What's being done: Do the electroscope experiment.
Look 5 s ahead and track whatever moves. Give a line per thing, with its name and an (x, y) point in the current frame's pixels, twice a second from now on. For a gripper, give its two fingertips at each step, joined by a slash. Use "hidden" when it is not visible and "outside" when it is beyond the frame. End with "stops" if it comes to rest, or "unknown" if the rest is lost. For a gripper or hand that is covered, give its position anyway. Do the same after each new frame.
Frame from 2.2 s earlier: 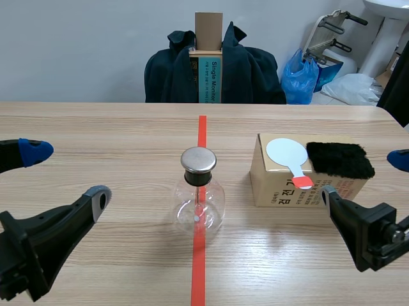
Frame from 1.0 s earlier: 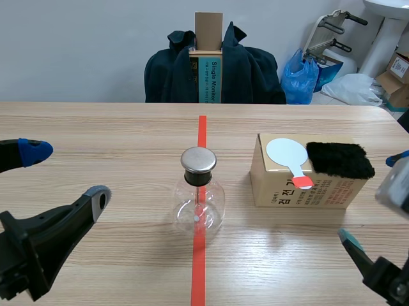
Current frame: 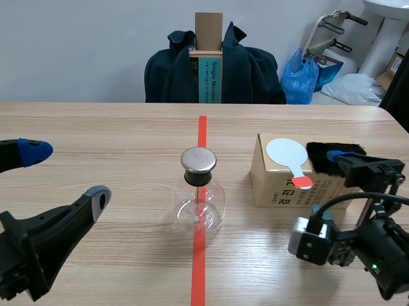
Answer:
white round paddle with red-taped handle: (290, 160) (290, 160) (290, 160) (291, 157) (303, 127) (346, 52) hidden (296, 48) (248, 125) (230, 139) (211, 150)
robot's left gripper: (45, 151)/(98, 186) (45, 151)/(98, 186) (45, 151)/(98, 186) (45, 151)/(98, 186) (45, 151)/(98, 186) (86, 172)/(86, 172) (109, 210)/(109, 210) (151, 221)/(151, 221) stops
robot's right gripper: (314, 207)/(329, 158) (287, 198)/(299, 151) (294, 195)/(301, 167) (298, 182)/(300, 174) (306, 157)/(306, 156) (374, 62)/(375, 60) outside (299, 83)/(300, 82) (263, 148)/(263, 147) (246, 159)/(246, 158) (230, 177)/(230, 176)

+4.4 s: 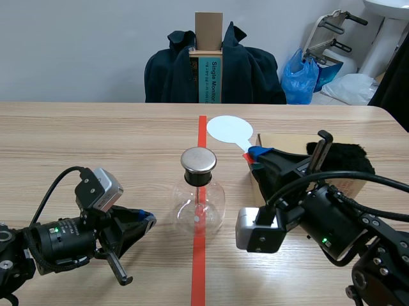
white round paddle with red-taped handle: (233, 136) (215, 148) (197, 159) (226, 144) (255, 129) (217, 149) (225, 151) (264, 141) (295, 133) hidden hidden
robot's left gripper: (151, 217)/(151, 217) (151, 217)/(151, 217) (151, 217)/(151, 217) (151, 217)/(151, 217) (151, 218)/(151, 218) (151, 218)/(151, 218) (151, 218)/(151, 218) (151, 218)/(151, 218) (151, 218)/(151, 218) (145, 217)/(145, 217) (103, 229)/(103, 229)
robot's right gripper: (251, 156)/(251, 155) (231, 176)/(231, 175) (226, 180)/(226, 179) (258, 155)/(258, 154) (270, 149)/(270, 148) (235, 172)/(235, 171) (225, 183)/(225, 182) (243, 165)/(243, 164) (330, 146)/(330, 145) outside outside

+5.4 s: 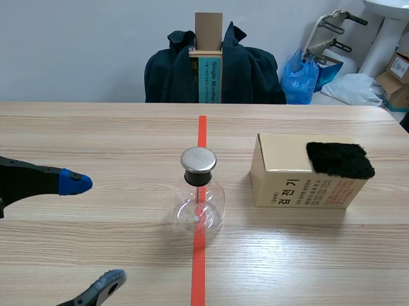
white round paddle with red-taped handle: hidden (353, 134) (345, 163) (342, 165) (339, 165) (358, 165) (346, 167) (332, 167) (334, 167) (353, 166) (344, 166)
robot's left gripper: (84, 186)/(115, 263) (84, 181)/(116, 258) (84, 185)/(115, 261) (84, 183)/(116, 259) (84, 183)/(116, 259) (84, 183)/(116, 258) (84, 183)/(116, 258) (84, 183)/(116, 258) (84, 183)/(116, 258) (84, 179)/(116, 253) (84, 179)/(116, 254)
robot's right gripper: outside (361, 156)/(361, 156) (352, 186)/(352, 186) (340, 192)/(340, 191) (361, 191)/(362, 190) (340, 189)/(340, 188) (357, 190)/(358, 190) (336, 192)/(336, 191) (367, 188)/(367, 187) (350, 188)/(351, 188) (351, 189)/(352, 188)

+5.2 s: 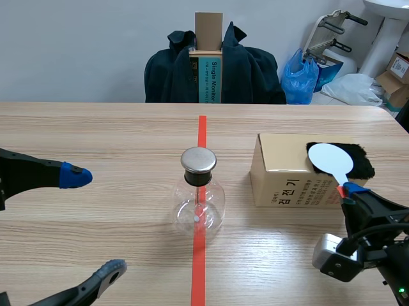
white round paddle with red-taped handle: (334, 166) (359, 115) hidden hidden (249, 46) (234, 78) (217, 119) (199, 159) (225, 148) (252, 136) (243, 134)
robot's left gripper: (84, 179)/(116, 254) (84, 179)/(116, 254) (89, 228)/(89, 228) (120, 203)/(120, 203) (152, 208)/(152, 208) stops
robot's right gripper: (346, 189)/(346, 189) (388, 107)/(388, 106) outside outside (280, 31)/(281, 30) (249, 124)/(249, 123) (241, 158)/(241, 157) (224, 177)/(224, 176) (220, 182)/(220, 181) (261, 159)/(261, 158) (267, 152)/(267, 151)

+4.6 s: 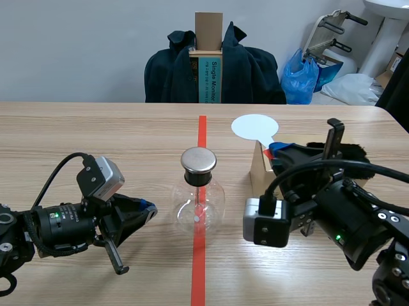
white round paddle with red-taped handle: (258, 134) (239, 134) (213, 137) (210, 145) (217, 148) (256, 132) (239, 142) (215, 155) (209, 158) stops
robot's right gripper: (271, 153)/(271, 152) (263, 154)/(263, 153) (237, 160)/(237, 159) (229, 174)/(229, 173) (237, 170)/(237, 169) (273, 152)/(273, 151) (255, 165)/(255, 164) (234, 177)/(234, 176) stops

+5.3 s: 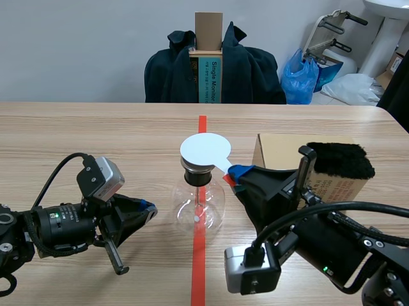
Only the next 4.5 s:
white round paddle with red-taped handle: (210, 157) (272, 133) (233, 145) (193, 159) (197, 157) (253, 131) (249, 135) (219, 148) (218, 149) (223, 149)
robot's right gripper: (232, 177)/(232, 176) (284, 153)/(284, 152) (249, 165)/(249, 164) (220, 182)/(220, 181) (224, 178)/(224, 177) (266, 153)/(266, 152) (270, 152)/(270, 151) (239, 170)/(239, 169) (230, 176)/(230, 175) (229, 180)/(229, 179)

